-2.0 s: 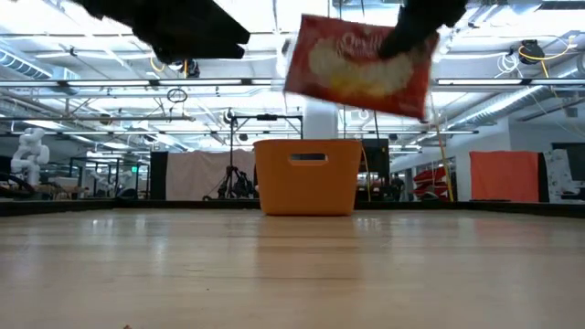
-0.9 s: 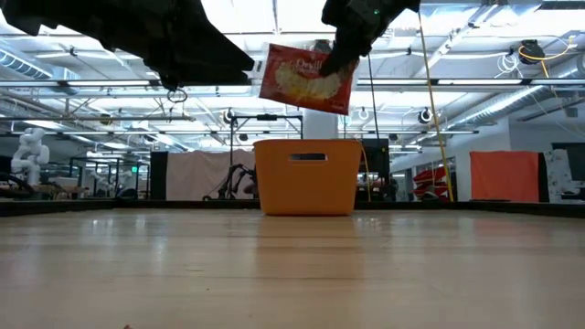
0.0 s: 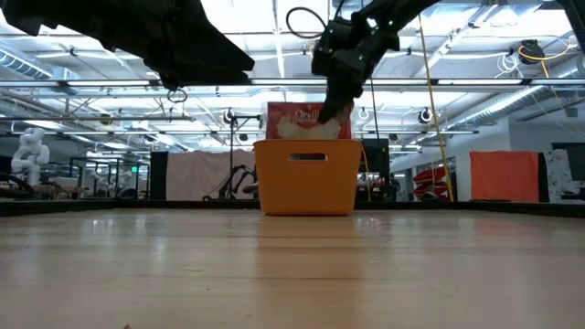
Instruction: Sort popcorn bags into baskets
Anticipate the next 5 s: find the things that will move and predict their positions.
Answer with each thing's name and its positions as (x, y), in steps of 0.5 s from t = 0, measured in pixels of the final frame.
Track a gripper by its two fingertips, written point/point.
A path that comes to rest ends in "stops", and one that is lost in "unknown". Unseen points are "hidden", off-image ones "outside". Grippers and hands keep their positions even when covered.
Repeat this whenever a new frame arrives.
red popcorn bag: (309, 129) (308, 136) (308, 145) (309, 159) hidden hidden hidden hidden hidden hidden hidden
robot's left gripper: (248, 77)/(253, 64) (247, 76)/(252, 62) (247, 76)/(252, 62) (247, 76)/(252, 63) (246, 80)/(251, 68) (247, 81)/(252, 69) (250, 84)/(257, 72) (243, 73)/(253, 65) (233, 60)/(241, 53) (207, 80)/(208, 78) (200, 114)/(200, 113)
robot's right gripper: (320, 118)/(320, 119) (316, 123)/(316, 124) (321, 134)/(321, 135) (320, 142)/(320, 148) (313, 117)/(314, 121) (316, 156)/(317, 156) (324, 168)/(324, 168) (326, 91)/(326, 91) (372, 68)/(372, 69) (403, 103)/(403, 103) (424, 119)/(424, 119)

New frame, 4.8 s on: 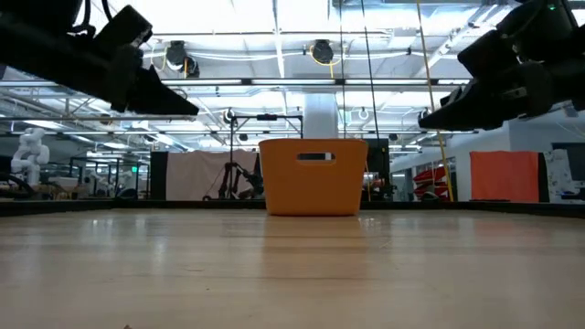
robot's left gripper: (200, 108)/(200, 108) (202, 110)/(202, 110) (176, 100)/(176, 100) (166, 61)/(166, 61) (145, 49)/(145, 49) (131, 54)/(131, 54) (143, 86)/(143, 86) stops
robot's right gripper: (420, 120)/(420, 121) (434, 110)/(434, 110) (444, 99)/(444, 99) (459, 95)/(459, 95) (465, 86)/(464, 86) (460, 90)/(460, 91) (456, 96)/(455, 96) (455, 98)/(455, 98) (454, 93)/(454, 93) stops

